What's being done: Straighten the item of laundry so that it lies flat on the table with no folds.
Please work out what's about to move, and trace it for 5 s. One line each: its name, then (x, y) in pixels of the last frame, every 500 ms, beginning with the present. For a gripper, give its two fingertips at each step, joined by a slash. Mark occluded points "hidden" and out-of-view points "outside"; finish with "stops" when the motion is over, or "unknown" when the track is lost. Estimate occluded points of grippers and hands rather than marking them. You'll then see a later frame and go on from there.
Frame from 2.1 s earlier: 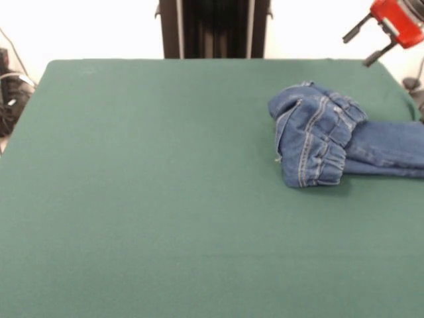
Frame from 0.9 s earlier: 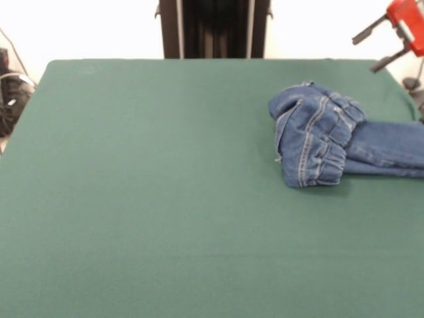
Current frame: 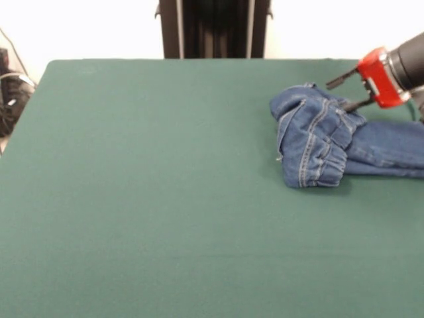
red robot gripper: (328, 86)/(344, 110) (335, 84)/(349, 110) (345, 82)/(359, 110) (357, 86)/(374, 115) (363, 89)/(381, 119) (358, 89)/(375, 119) (349, 94)/(364, 124) (340, 101)/(354, 130) (332, 109)/(347, 135) (332, 108)/(346, 132) (334, 101)/(341, 110)

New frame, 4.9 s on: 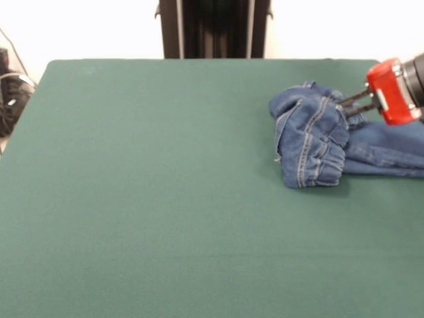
blue denim jeans: (339, 138) (336, 135) (335, 137) (335, 139) (327, 136) (311, 131) (308, 129) (307, 127) (295, 122) (275, 118) (273, 120)
red robot gripper: (337, 106)/(343, 115) (329, 89)/(336, 99) (326, 96)/(334, 105) (328, 103)/(338, 111) (300, 94)/(311, 100) (237, 83)/(249, 87) (223, 82)/(236, 85) (223, 77)/(236, 80) (199, 68)/(210, 69) (164, 69)/(174, 70) (163, 76)/(173, 76)

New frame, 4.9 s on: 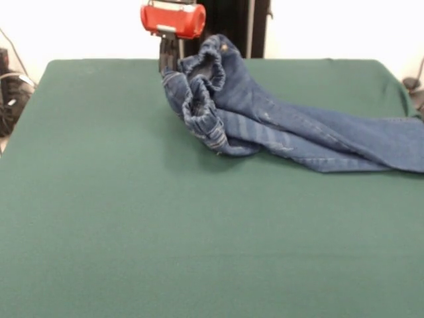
blue denim jeans: (274, 119) (273, 123) (282, 128) (298, 130) (297, 130) (293, 126) (286, 115) (282, 108) (279, 110) (271, 111) (261, 113)
red robot gripper: (163, 72)/(174, 73) (162, 91)/(172, 89) (182, 97)/(193, 92) (238, 81)/(252, 79) (238, 79)/(252, 77) (222, 69)/(234, 67) (200, 39)/(211, 38) (189, 21)/(200, 20) (183, 27)/(193, 25) (168, 32)/(179, 29) (149, 30)/(161, 27)

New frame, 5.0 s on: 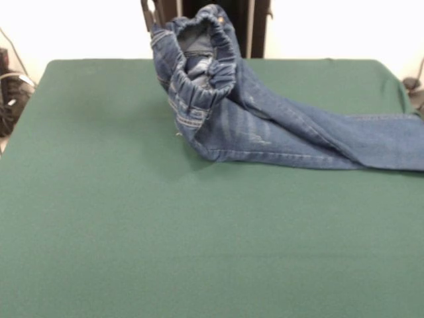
blue denim jeans: (262, 113) (252, 114) (242, 113) (219, 110) (208, 110) (209, 111) (211, 114) (219, 119) (223, 121) stops
red robot gripper: (151, 30)/(163, 27) (135, 30)/(147, 27) (120, 28)/(132, 25) (91, 19)/(103, 17) (79, 19)/(90, 17) (79, 22)/(91, 20) (76, 22)/(93, 22) (69, 21)/(97, 21) (75, 20)/(107, 20) (121, 19)/(155, 20) (176, 22)/(205, 23)

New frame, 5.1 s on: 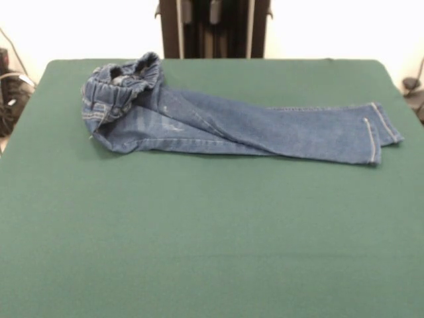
red robot gripper: (187, 23)/(215, 23) (214, 25)/(224, 26) (245, 35)/(253, 36) (250, 55)/(258, 56) (246, 67)/(253, 68) (249, 66)/(257, 67) (250, 68)/(259, 69) (255, 92)/(264, 93) (269, 113)/(278, 114) (269, 122)/(277, 123) (271, 123)/(279, 124)

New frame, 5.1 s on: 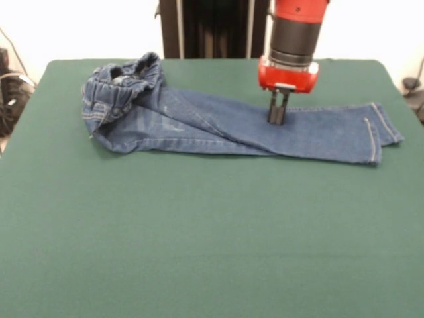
blue denim jeans: (223, 121) (226, 121) (229, 120) (235, 120) (247, 119) stops
red robot gripper: (272, 123)/(280, 124) (287, 119)/(295, 120) (293, 117)/(301, 118) (301, 115)/(309, 116) (322, 110)/(330, 111) (363, 99)/(372, 101) (346, 91)/(354, 93) (297, 89)/(304, 90) (267, 90)/(275, 91) (247, 93)/(254, 94) (225, 93)/(232, 95)

